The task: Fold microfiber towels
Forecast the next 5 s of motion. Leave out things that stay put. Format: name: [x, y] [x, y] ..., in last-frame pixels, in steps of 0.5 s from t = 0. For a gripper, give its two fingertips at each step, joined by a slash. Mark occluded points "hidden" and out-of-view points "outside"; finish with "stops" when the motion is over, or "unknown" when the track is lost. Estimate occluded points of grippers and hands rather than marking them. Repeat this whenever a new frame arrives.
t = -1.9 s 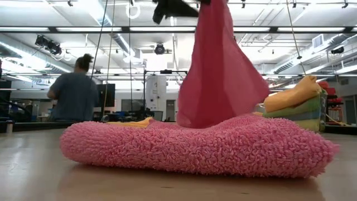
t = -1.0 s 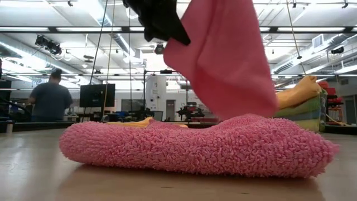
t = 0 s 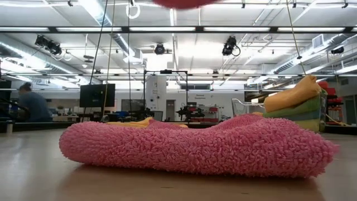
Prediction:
pink microfiber towel: [187, 2] [178, 82] [173, 98] [184, 97] [195, 109] [193, 121] [192, 123] [192, 122] [178, 117] [170, 107] [170, 107]
folded pink towel: [198, 148] [198, 149] [198, 149] [198, 149] [198, 149] [198, 150] [198, 150] [198, 151] [178, 150] [175, 153] [175, 153]
orange microfiber towel: [139, 125] hidden hidden hidden hidden [131, 126] [131, 126] hidden hidden [131, 126] [131, 126]
robot's left gripper: outside [141, 40]/[141, 39] [146, 56]/[146, 55] [177, 30]/[177, 28] [180, 58]/[185, 35] [138, 76]/[128, 41] [132, 94]/[95, 101] [122, 144]/[82, 159] [100, 146]/[97, 147] [110, 76]/[109, 75] [111, 74]/[110, 72]
robot's right gripper: outside [240, 30]/[240, 30] [241, 78]/[241, 78] [272, 92]/[271, 92] [311, 121]/[303, 121] [313, 86]/[286, 88] [271, 51]/[254, 58] [261, 46]/[251, 56] outside/[248, 3] outside/[235, 11] [178, 61]/[173, 79]

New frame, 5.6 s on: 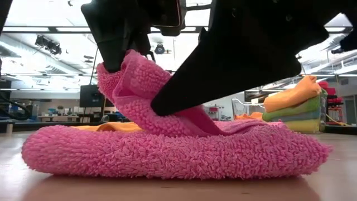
pink microfiber towel: [170, 107] [177, 98] [211, 76] [228, 103] [223, 116] [222, 120] [224, 122] [223, 121] [222, 114] [231, 87] [305, 54]
robot's left gripper: [115, 73]/[114, 72] [115, 51]/[113, 47] [160, 27]/[159, 22] [193, 76]/[192, 74] [193, 108]/[193, 107] [196, 113]/[196, 111] [189, 111]/[193, 100] [193, 135]/[204, 126] [199, 137]/[200, 137] [221, 50]/[221, 49] outside
robot's right gripper: [161, 109]/[165, 105] [176, 77]/[176, 77] [237, 30]/[237, 30] [263, 95]/[263, 95] [252, 117]/[251, 117] [266, 126]/[263, 126] [257, 79]/[252, 82] [253, 63]/[249, 69] [258, 59]/[253, 67] [269, 40]/[263, 48] [271, 34]/[266, 41]

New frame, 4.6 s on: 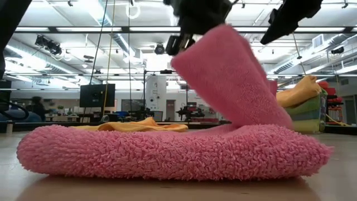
pink microfiber towel: [233, 81] [324, 47] [238, 75] [173, 103] [174, 110] stops
folded pink towel: [173, 155] [173, 155] [169, 156] [160, 157] stops
orange microfiber towel: [131, 126] [131, 126] [131, 126] hidden hidden hidden hidden hidden hidden [162, 100] [167, 94]
robot's left gripper: [225, 40]/[225, 40] outside outside [132, 68]/[133, 66] [141, 65]/[146, 42] [122, 82]/[112, 81] [119, 122]/[105, 128] [112, 134]/[103, 138] [132, 117]/[132, 117] [157, 81]/[157, 80] [173, 70]/[173, 69]
robot's right gripper: [268, 37]/[263, 45] [270, 34]/[266, 41] [272, 27]/[267, 36] [270, 24]/[264, 34] [268, 26]/[262, 37] [263, 21]/[258, 33] [258, 13]/[254, 27] [254, 6]/[251, 22] [252, 0]/[247, 18] [226, 49]/[214, 57] [198, 76]/[190, 67]

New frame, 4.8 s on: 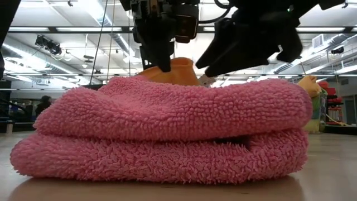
orange microfiber towel: [166, 95] [169, 94] [173, 96] [174, 95] [173, 92] [172, 86] [185, 53] [191, 53] [194, 63] [196, 73] [170, 109]
robot's left gripper: [168, 72]/[168, 72] [177, 68]/[177, 67] [165, 78]/[171, 61] [154, 80]/[163, 69] [138, 93]/[142, 87] [124, 94]/[123, 93] outside [159, 15]/[159, 15] [161, 33]/[161, 32] [159, 34]/[159, 31] [130, 93]/[131, 92]
robot's right gripper: [208, 75]/[199, 68] [190, 73]/[185, 68] [196, 74]/[196, 74] [195, 55]/[195, 56] [202, 59]/[202, 59] [202, 58]/[202, 58] outside [210, 17]/[210, 17] [204, 44]/[204, 44] [236, 51]/[236, 51] [205, 92]/[205, 92]

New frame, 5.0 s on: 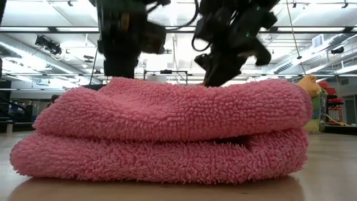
robot's left gripper: [130, 93]/[131, 92] [124, 121]/[125, 120] [123, 126]/[127, 123] [124, 114]/[118, 109] [139, 115]/[121, 122] [134, 132]/[114, 138] [108, 137]/[108, 137] [95, 119]/[95, 119] [84, 120]/[84, 120] [85, 127]/[84, 126] [102, 113]/[98, 103]
robot's right gripper: [205, 92]/[205, 92] [194, 115]/[194, 115] [194, 116]/[190, 114] [199, 71]/[196, 73] [204, 50]/[202, 57] [206, 23]/[206, 32] [211, 10]/[210, 21] [209, 20]/[208, 30] [181, 106]/[182, 108] [175, 131]/[174, 131] [175, 125]/[173, 125]

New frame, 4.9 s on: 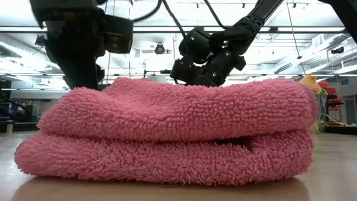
robot's left gripper: [93, 115]/[91, 104] [120, 107]/[104, 112] [123, 120]/[91, 134] [122, 130]/[102, 141] [115, 125]/[114, 125] [116, 112]/[116, 112] [122, 102]/[123, 102] [110, 106]/[111, 105] [110, 105]/[111, 105] [112, 104]/[113, 104] [105, 94]/[105, 93]
robot's right gripper: [174, 125]/[173, 125] [169, 109]/[168, 111] [174, 71]/[174, 74] [177, 60]/[176, 65] [184, 59]/[181, 66] [177, 42]/[173, 57] [189, 71]/[182, 79] [171, 114]/[166, 110] [153, 117]/[149, 111] [147, 139]/[145, 133] [163, 98]/[162, 99]

